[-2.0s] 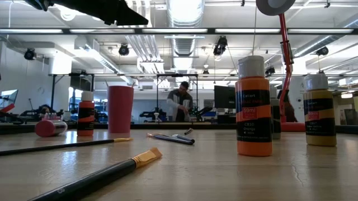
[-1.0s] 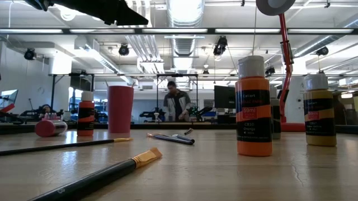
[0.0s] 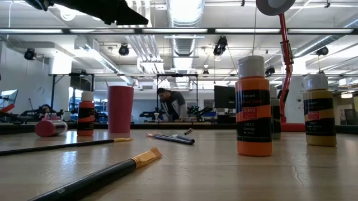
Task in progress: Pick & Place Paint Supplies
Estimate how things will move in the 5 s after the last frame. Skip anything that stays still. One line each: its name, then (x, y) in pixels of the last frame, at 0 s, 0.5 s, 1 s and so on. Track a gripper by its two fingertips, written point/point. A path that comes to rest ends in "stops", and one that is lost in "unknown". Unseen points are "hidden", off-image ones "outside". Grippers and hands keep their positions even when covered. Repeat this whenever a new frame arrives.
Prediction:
robot's left gripper: (146, 21)/(147, 21) (146, 21)/(147, 21) (146, 21)/(147, 21) (146, 21)/(147, 21) (146, 21)/(147, 21) (146, 21)/(147, 22) (142, 28)/(144, 29) (136, 26)/(138, 27) stops
robot's right gripper: outside outside outside outside outside (239, 9)/(239, 9) (242, 39)/(242, 39) (225, 53)/(225, 53) (199, 76)/(204, 77) (185, 103)/(195, 105) (184, 115)/(195, 117)

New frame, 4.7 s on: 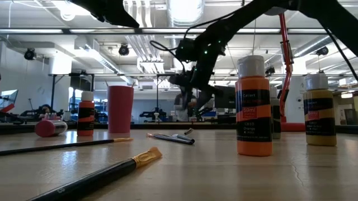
robot's right gripper: (184, 108)/(194, 111) (185, 115)/(196, 117) (184, 115)/(194, 118) (183, 123)/(192, 126) (182, 123)/(191, 125) (185, 123)/(193, 125) (184, 122)/(193, 124) (185, 121)/(192, 124) (192, 113)/(197, 114) (200, 122)/(202, 121) (203, 98)/(204, 99)

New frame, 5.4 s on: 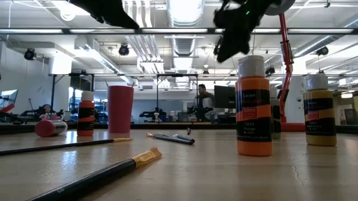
robot's left gripper: (136, 26)/(138, 27) (158, 20)/(161, 19) (181, 51)/(187, 49) (186, 67)/(193, 64) (188, 90)/(196, 86) (188, 105)/(197, 102) (183, 107)/(195, 103) (183, 121)/(196, 118) (183, 127)/(196, 124) (184, 129)/(195, 127) (183, 129)/(191, 128)
robot's right gripper: (218, 59)/(219, 60) (244, 32)/(244, 35) (249, 35)/(249, 39) (251, 38)/(251, 39) (255, 40)/(254, 42) (257, 37)/(257, 40) stops

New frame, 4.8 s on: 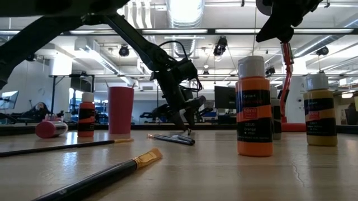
black paintbrush with golden bristles: (189, 132) (190, 132) (191, 132) (189, 127) (193, 121) (198, 117) (199, 111) (201, 92) (185, 53) (155, 27) (138, 30)
robot's left gripper: (183, 129)/(192, 127) (182, 129)/(189, 128) (183, 129)/(185, 129) (184, 127)/(184, 127) (203, 105)/(203, 105) (214, 98)/(214, 98) (215, 97)/(215, 97) (218, 69)/(218, 69) (204, 25)/(204, 25) outside (141, 8)/(141, 8)
robot's right gripper: (257, 38)/(257, 40) (257, 38)/(257, 40) (256, 38)/(256, 40) (256, 39)/(256, 40) (256, 39)/(256, 40) (257, 38)/(256, 40) (259, 54)/(259, 55) (259, 57)/(260, 60) (259, 56)/(260, 60) (259, 56)/(259, 60) (257, 55)/(257, 57)

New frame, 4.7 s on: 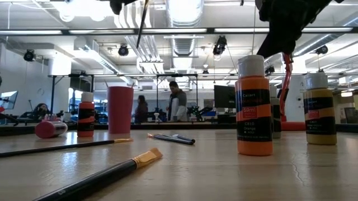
black paintbrush with golden bristles: (143, 22) (134, 35) (128, 48) (124, 59) (120, 69) (121, 78) (122, 87) (123, 96) (123, 101) stops
robot's left gripper: outside (136, 12)/(136, 12) (130, 22)/(130, 22) (125, 33)/(125, 33) (122, 41)/(122, 41) (126, 50)/(126, 50) (127, 59)/(127, 59) (129, 68)/(129, 68) (129, 71)/(129, 72) (134, 57)/(138, 57) (145, 22)/(149, 21)

